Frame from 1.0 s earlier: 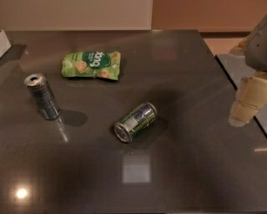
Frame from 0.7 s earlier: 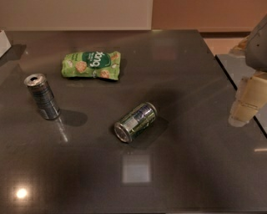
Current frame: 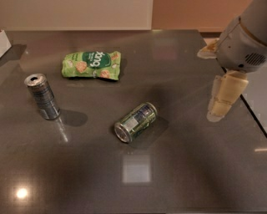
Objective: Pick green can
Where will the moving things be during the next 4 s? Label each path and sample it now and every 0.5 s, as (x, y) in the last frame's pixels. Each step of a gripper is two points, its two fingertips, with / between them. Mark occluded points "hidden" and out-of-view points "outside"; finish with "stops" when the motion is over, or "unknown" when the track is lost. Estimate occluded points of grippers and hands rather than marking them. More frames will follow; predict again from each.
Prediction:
green can: (136, 122) (136, 122) (136, 122) (136, 122) (136, 122) (136, 122) (136, 122) (141, 104) (145, 84)
robot gripper: (198, 55)/(212, 120) (169, 60)/(190, 122) (143, 68)/(171, 127) (135, 82)/(164, 135) (127, 97)/(157, 142) (123, 108)/(150, 144) (127, 113)/(143, 135) (133, 94)/(148, 117) (137, 74)/(153, 97)

